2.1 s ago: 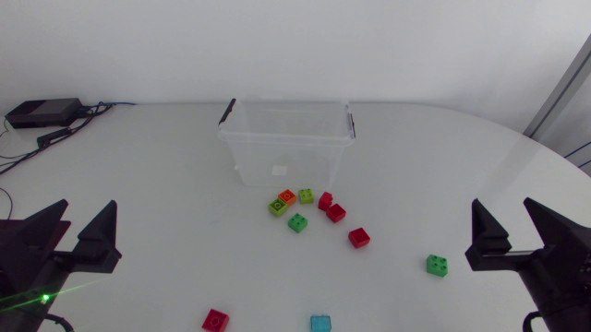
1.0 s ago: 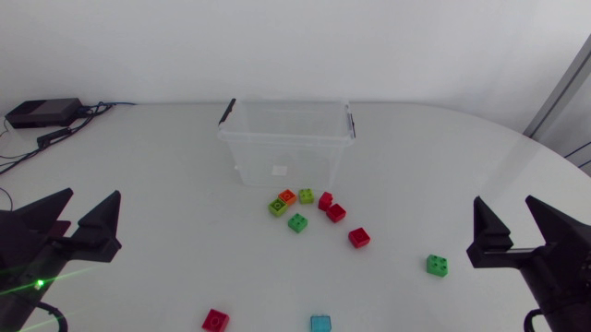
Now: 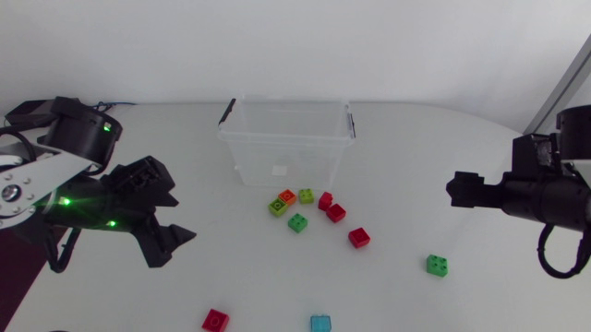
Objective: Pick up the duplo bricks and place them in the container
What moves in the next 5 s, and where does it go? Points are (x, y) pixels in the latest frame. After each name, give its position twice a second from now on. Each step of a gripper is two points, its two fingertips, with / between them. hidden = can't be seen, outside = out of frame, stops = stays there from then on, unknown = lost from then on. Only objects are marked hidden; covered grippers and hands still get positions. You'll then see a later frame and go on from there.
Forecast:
red duplo brick: (215, 321) (215, 321) (215, 321) (215, 321) (217, 316) (220, 309) (233, 240) (248, 149) (254, 116) (264, 158) (280, 155)
green duplo brick: (437, 266) (437, 266) (437, 266) (437, 266) (437, 266) (437, 266) (431, 252) (416, 212) (386, 153) (355, 105) hidden
robot's left gripper: (178, 208)/(195, 243) (206, 285)/outside (216, 310)/outside (217, 318)/outside (219, 318)/outside (222, 306)/(216, 325) (235, 242)/(233, 260) (246, 144)/(254, 155) (250, 102)/(261, 111) (243, 96)/(266, 110) (218, 110)/(243, 139)
robot's right gripper: (441, 191)/(486, 196) (432, 213)/(474, 228) (424, 229)/(468, 244) (424, 247)/(465, 259) (430, 256)/(457, 264) (419, 266)/(452, 275) (423, 264)/(437, 266) (406, 219)/(420, 220) (378, 161)/(393, 160) (338, 108)/(352, 106) (308, 107)/(321, 103)

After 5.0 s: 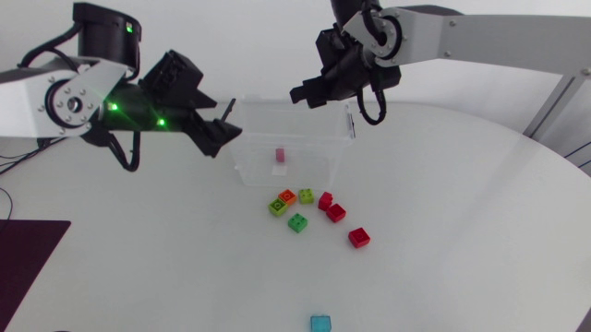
lime duplo brick: (278, 207) (278, 207) (278, 207) (278, 207) (278, 207) (272, 184) (262, 147) (252, 110) (257, 110) (267, 154) (267, 154)
red duplo brick: (359, 238) (359, 238) (359, 238) (359, 238) (359, 238) (360, 237) (361, 235) (362, 233) (361, 206) (348, 139) hidden
robot's left gripper: (218, 110)/(243, 139) (246, 178)/(263, 211) (261, 200)/(277, 228) (268, 200)/(285, 224) (271, 207)/(281, 220) (263, 204)/(271, 215) (245, 163)/(256, 175) (242, 122)/(254, 133) (247, 107)/(262, 117) (232, 117)/(258, 141) (226, 188)/(239, 230)
robot's right gripper: (308, 107)/(321, 103) (299, 107)/(331, 98) (328, 119)/(368, 107) (350, 172)/(388, 158) (351, 222)/(386, 206) (343, 238)/(375, 223) (345, 247)/(369, 235) (352, 247)/(363, 241) (357, 219)/(370, 212) (333, 136)/(347, 130) (313, 115)/(325, 110)

